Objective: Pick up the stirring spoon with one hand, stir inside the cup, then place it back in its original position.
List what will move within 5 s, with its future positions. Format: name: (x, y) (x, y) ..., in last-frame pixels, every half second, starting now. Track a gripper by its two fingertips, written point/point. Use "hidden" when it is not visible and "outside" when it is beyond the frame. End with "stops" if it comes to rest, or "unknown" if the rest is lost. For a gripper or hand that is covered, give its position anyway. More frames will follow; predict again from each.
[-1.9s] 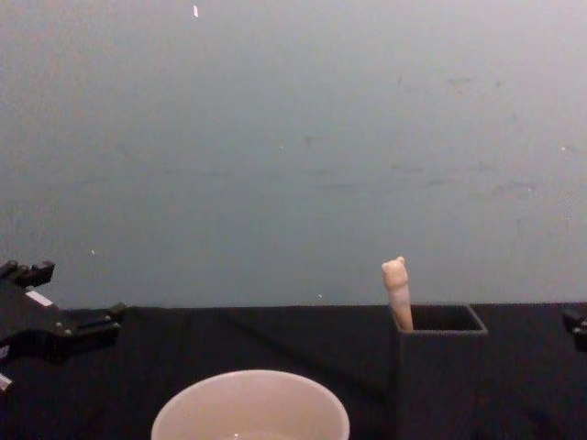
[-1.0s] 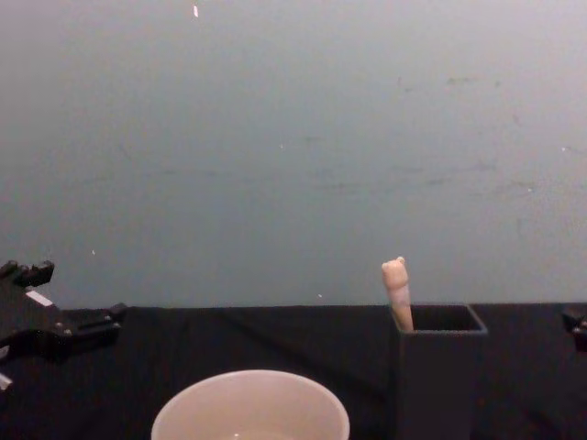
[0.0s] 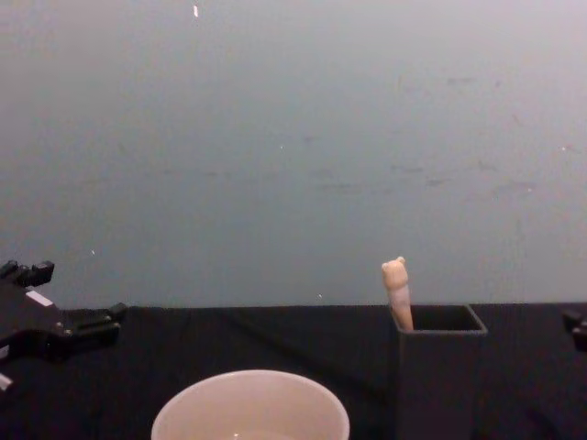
metal spoon with beige bear handle: (411, 345) (411, 345) (411, 345) (411, 345) (411, 345) (411, 345) (411, 345) (410, 345) (408, 345) (406, 346) (413, 309)
robot's right gripper: (574, 318)/outside (565, 301)/outside (523, 254)/outside (449, 286)/(504, 256) (388, 296)/(444, 266) (353, 303)/(410, 272) (352, 310)/(409, 278) (354, 310)/(409, 279) (366, 303)/(397, 285) (378, 297)/(390, 290) (386, 271)/(398, 265)

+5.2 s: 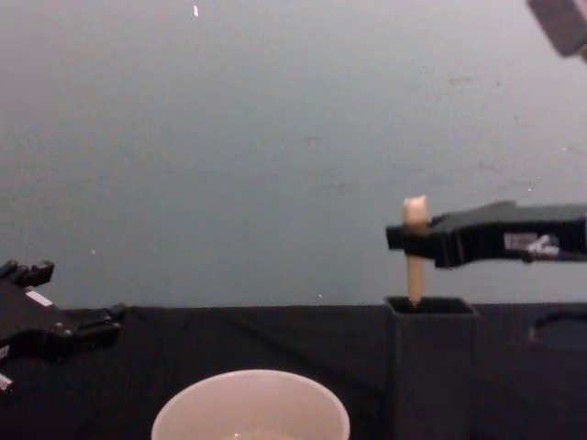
metal spoon with beige bear handle: (415, 294) (409, 218) (389, 161) (320, 203) (279, 277) (267, 331) (265, 350) (264, 359) (275, 365) (293, 370) (271, 380)
robot's right gripper: (395, 233)/(408, 228) (411, 130)/(424, 127) (381, 87)/(395, 85) (302, 126)/(317, 123) (265, 210)/(280, 204) (254, 261)/(269, 253) (255, 284)/(270, 275) (251, 294)/(266, 285) (258, 300)/(273, 290) (280, 306)/(295, 295) (256, 315)/(272, 303)

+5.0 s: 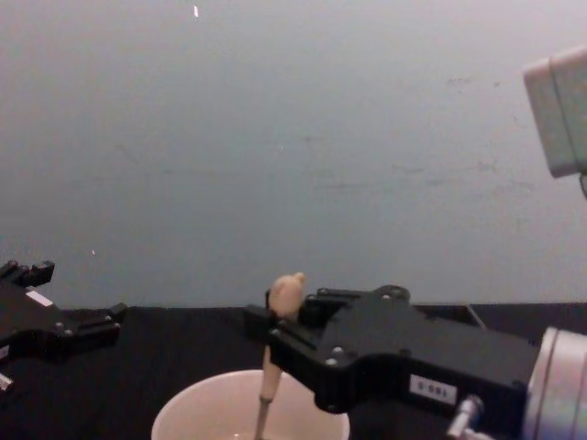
metal spoon with beige bear handle: (271, 380) (230, 377) (251, 363) (285, 359) (283, 379) (239, 379) (239, 350) (277, 359) (288, 373) (258, 385) (238, 367)
robot's right gripper: (256, 315)/(272, 303) (216, 311)/(232, 300) (235, 295)/(251, 285) (272, 295)/(286, 285) (268, 316)/(283, 303) (225, 313)/(241, 301) (224, 288)/(240, 277) (263, 298)/(278, 287) (278, 312)/(293, 301) (239, 322)/(255, 309) (217, 301)/(233, 290)

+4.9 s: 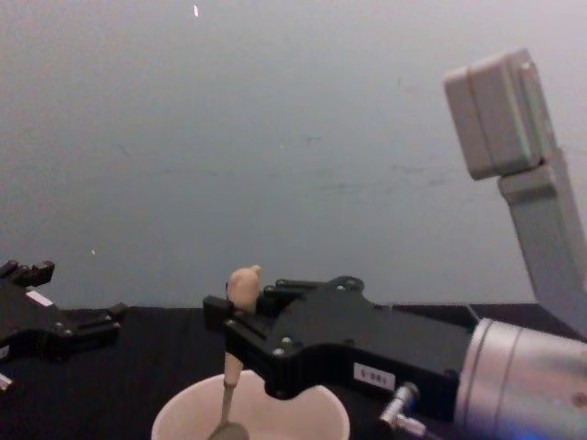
metal spoon with beige bear handle: (233, 369) (260, 359) (274, 345) (314, 305) (378, 249) (441, 192) (439, 253) (437, 314) (433, 347) (419, 347) (416, 346)
robot's right gripper: (216, 306)/(232, 294) (246, 292)/(261, 282) (260, 294)/(274, 284) (279, 199)/(294, 191) (373, 112)/(387, 105) (432, 126)/(446, 119) (424, 200)/(438, 192) (420, 275)/(434, 268) (421, 288)/(435, 280) (410, 291)/(440, 274) (395, 300)/(454, 266)

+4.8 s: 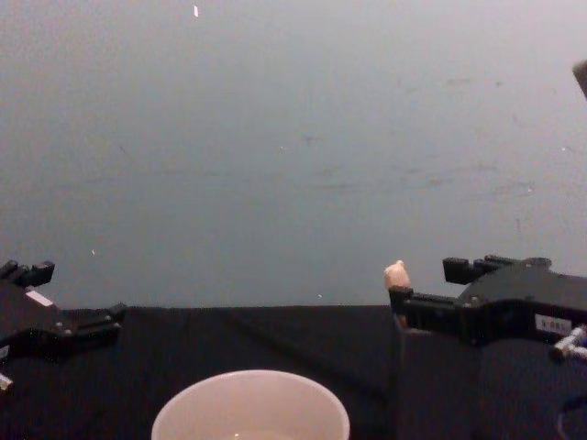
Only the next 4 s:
robot's right gripper: (400, 296)/(448, 269) (392, 301)/(458, 264) (446, 155)/(520, 144) (479, 277)/(552, 254) (479, 322)/(550, 295) stops

